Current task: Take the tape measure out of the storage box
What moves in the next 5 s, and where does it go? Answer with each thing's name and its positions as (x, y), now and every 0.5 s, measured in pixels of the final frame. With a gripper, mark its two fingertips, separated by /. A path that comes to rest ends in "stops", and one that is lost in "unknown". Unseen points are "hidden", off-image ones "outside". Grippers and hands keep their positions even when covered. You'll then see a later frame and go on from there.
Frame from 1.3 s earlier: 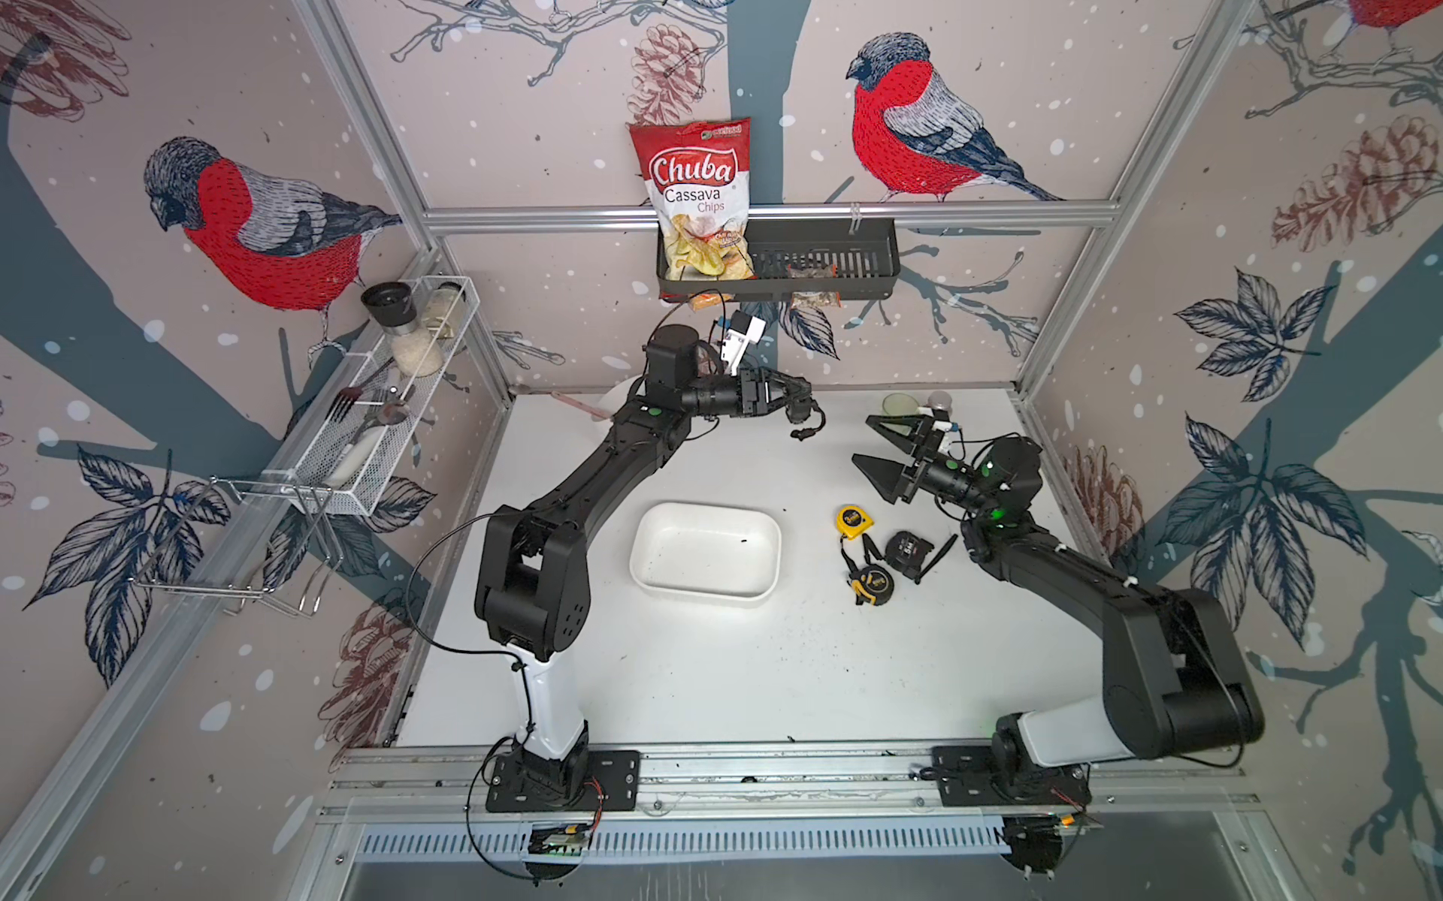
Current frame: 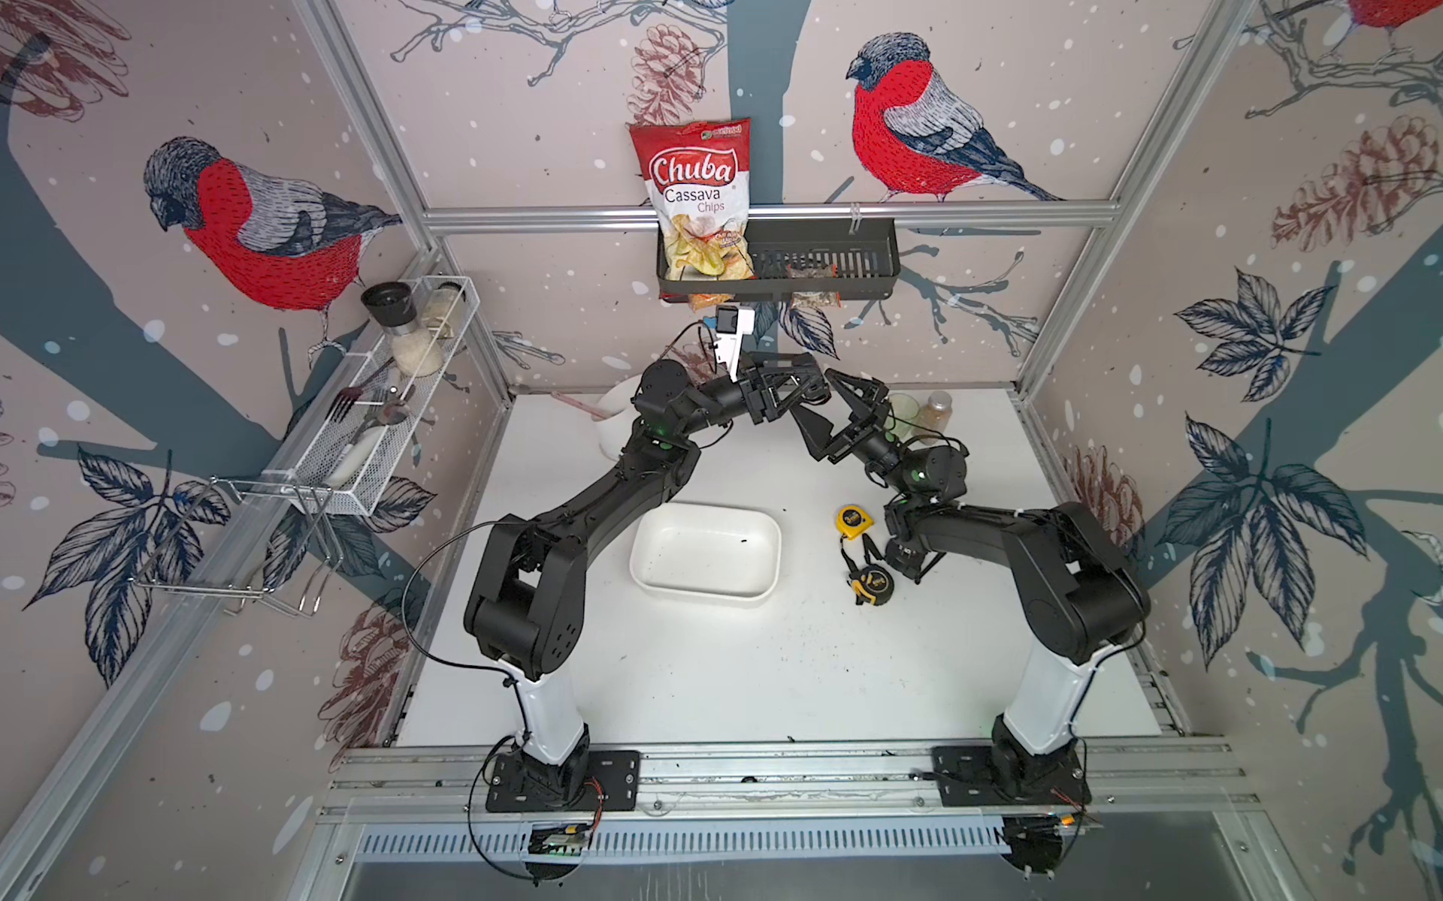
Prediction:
black and yellow tape measure: (807, 383) (809, 387) (814, 378) (818, 369) (818, 365) (821, 365) (825, 369) (827, 392) (822, 451) (816, 509) (812, 557)
robot's left gripper: (807, 359)/(818, 371) (808, 367)/(819, 378) (807, 358)/(817, 375) (808, 354)/(819, 369) (807, 348)/(817, 364) (810, 349)/(820, 363) (802, 353)/(821, 370) (779, 353)/(807, 361) (735, 360)/(778, 354) (708, 372)/(756, 358) (696, 391)/(745, 376)
robot's right gripper: (827, 373)/(791, 405) (827, 369)/(796, 397) (820, 367)/(807, 377) (823, 358)/(807, 371) (821, 350)/(805, 364) (826, 352)/(810, 366) (833, 358)/(818, 374) (841, 380)/(836, 395) (830, 465)/(837, 478) (812, 531)/(825, 541) (803, 547)/(817, 555)

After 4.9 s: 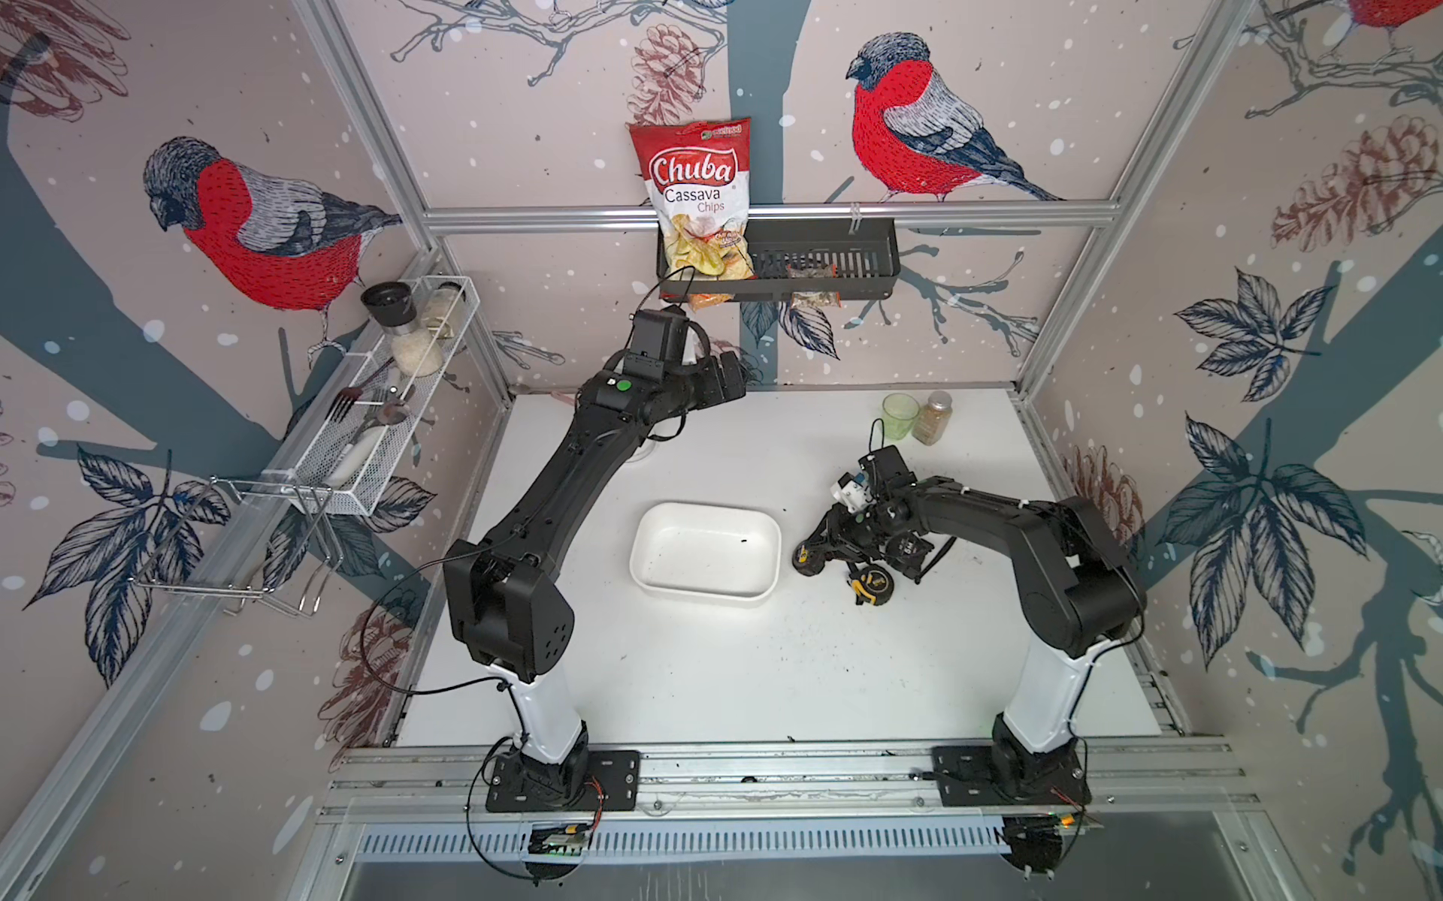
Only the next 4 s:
robot's left gripper: (697, 390)/(746, 374) (693, 393)/(742, 378) (690, 403)/(738, 386) (681, 405)/(731, 389) (587, 476)/(642, 468) (557, 509)/(608, 502) (541, 527)/(596, 514) (540, 518)/(595, 504) unknown
robot's right gripper: (805, 547)/(819, 555) (801, 547)/(815, 554) (803, 551)/(831, 563) (803, 495)/(843, 508) (925, 471)/(978, 482) (966, 510)/(1019, 524) (958, 503)/(1008, 514) (953, 497)/(1008, 507) unknown

